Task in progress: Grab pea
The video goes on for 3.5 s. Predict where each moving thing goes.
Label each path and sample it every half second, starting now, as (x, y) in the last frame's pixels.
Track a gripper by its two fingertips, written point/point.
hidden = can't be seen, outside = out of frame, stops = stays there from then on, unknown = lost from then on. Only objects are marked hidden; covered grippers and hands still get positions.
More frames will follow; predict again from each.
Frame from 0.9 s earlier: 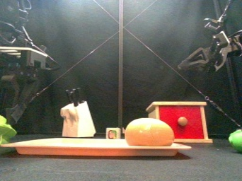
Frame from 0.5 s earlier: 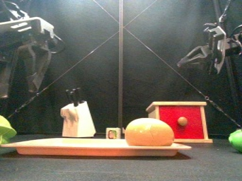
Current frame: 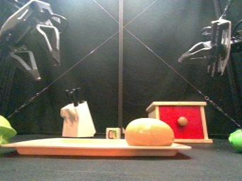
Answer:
left gripper: (57, 65)/(39, 79) (71, 52)/(64, 68) (71, 53)/(65, 68) (71, 54)/(66, 68) (71, 55)/(67, 68) (70, 57)/(66, 70) (69, 59)/(65, 72) (69, 59)/(65, 72)
right gripper: (179, 60)/(180, 62) (175, 62)/(176, 63) outside outside outside outside (240, 120)/(241, 119) (238, 130)/(241, 131)

